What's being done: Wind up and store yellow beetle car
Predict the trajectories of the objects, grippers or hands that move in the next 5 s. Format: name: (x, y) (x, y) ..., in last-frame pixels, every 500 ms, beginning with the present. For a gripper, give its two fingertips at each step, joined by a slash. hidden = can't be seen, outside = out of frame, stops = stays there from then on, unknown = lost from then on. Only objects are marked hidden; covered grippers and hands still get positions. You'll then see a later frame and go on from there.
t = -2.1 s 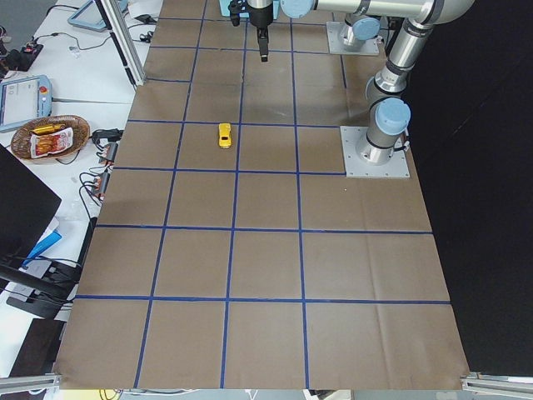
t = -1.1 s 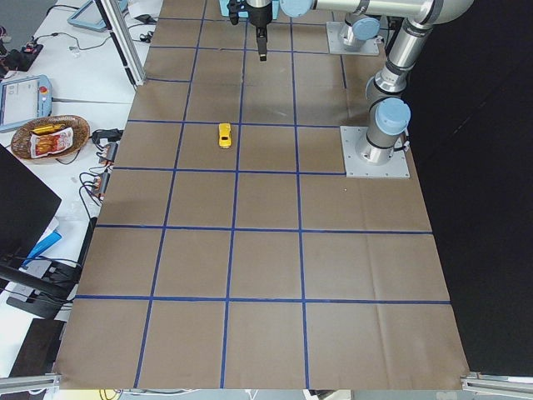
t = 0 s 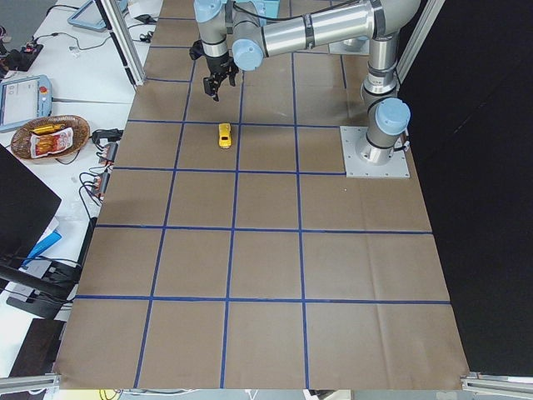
robot's left gripper: (217, 104)/(233, 90) (217, 119)/(236, 109) (217, 126)/(237, 120) (210, 131)/(231, 128) (211, 132)/(232, 129) (216, 133)/(235, 131) (221, 134)/(231, 132) stops

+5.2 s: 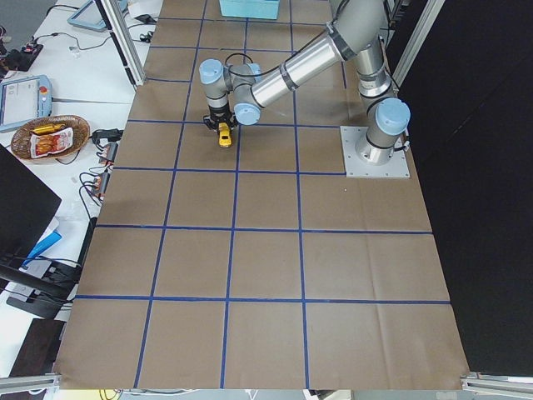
yellow beetle toy car: (224, 135) (225, 137) (225, 139) (225, 141) (225, 144) (225, 147) (226, 150) (227, 153) (227, 157) (228, 161) (228, 165)
robot's left gripper: (221, 133)/(231, 132) (221, 135)/(232, 133) (221, 136)/(231, 135) (221, 139)/(231, 138) (221, 142)/(231, 140) (221, 145)/(232, 143) (222, 148)/(232, 146) (223, 151)/(233, 149) (225, 154)/(236, 152) (224, 158)/(235, 156) (224, 163)/(235, 161)

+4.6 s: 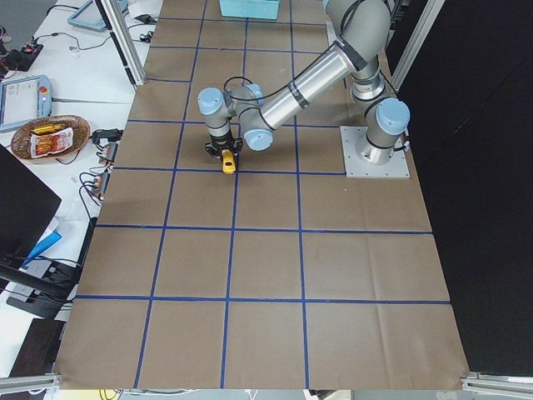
yellow beetle toy car: (228, 162) (228, 166) (228, 168) (228, 165) (228, 162) (228, 152) (227, 139) (226, 127) (225, 116) (225, 107) (224, 104)
robot's left gripper: (224, 159)/(235, 157) (224, 164)/(235, 163) (224, 168)/(235, 166) (220, 170)/(238, 167) (217, 166)/(239, 162) (213, 147)/(236, 139) (213, 103)/(232, 89) (233, 65)/(245, 49) (249, 54)/(256, 37) (251, 57)/(254, 41) (253, 57)/(254, 40)

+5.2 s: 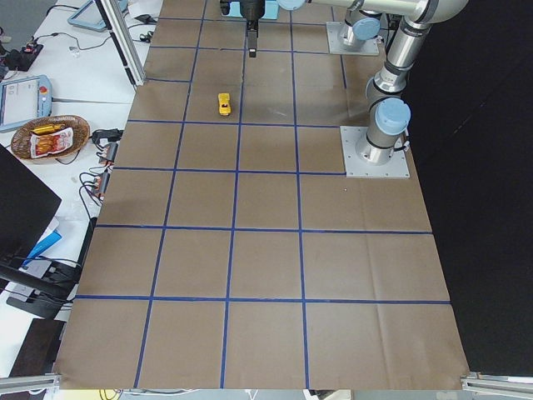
robot's left gripper: (253, 57)/(254, 41) (252, 58)/(253, 42) (252, 59)/(253, 43) (255, 61)/(255, 45) (255, 61)/(256, 45) (255, 63)/(255, 46) (253, 65)/(254, 49) (253, 65)/(255, 49) (253, 66)/(255, 49) (253, 66)/(255, 49) (252, 71)/(253, 54)
robot's right gripper: outside outside outside outside (276, 1)/outside (266, 21)/(255, 14) (250, 33)/(249, 23) (243, 47)/(258, 36) (237, 55)/(256, 48) (231, 67)/(250, 65) (224, 76)/(242, 77)

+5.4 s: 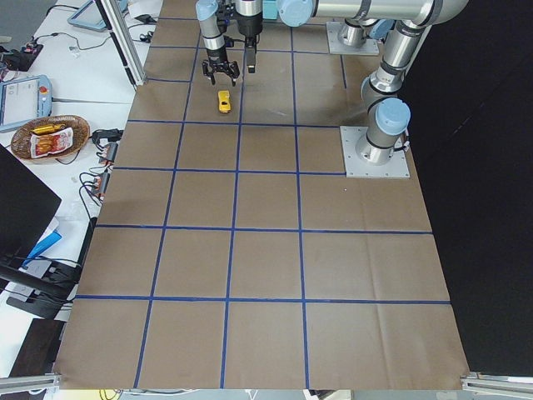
robot's left gripper: (252, 72)/(253, 55) (252, 72)/(253, 55) (252, 72)/(253, 55) (252, 72)/(253, 55) (252, 72)/(253, 55) (252, 72)/(253, 54) (252, 71)/(253, 54) (252, 68)/(252, 51) (252, 63)/(251, 45) stops
robot's right gripper: (217, 83)/(236, 84) (216, 88)/(235, 88) (213, 93)/(232, 93) (215, 97)/(233, 97) (221, 102)/(234, 101) (221, 101)/(232, 100) (219, 85)/(230, 84) (226, 53)/(236, 50) (237, 18)/(245, 14) outside outside

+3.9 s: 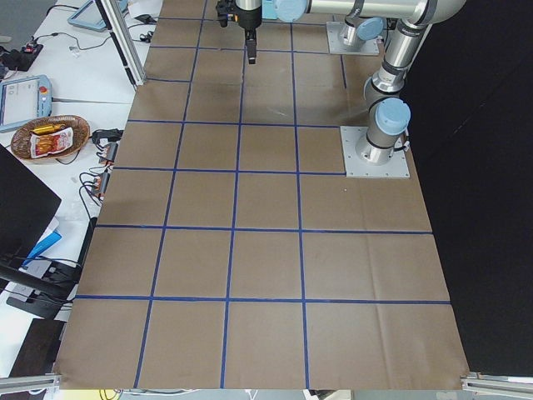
robot's right gripper: (235, 24)/(243, 20) outside outside outside outside outside outside (254, 2)/outside (252, 0)/outside outside outside

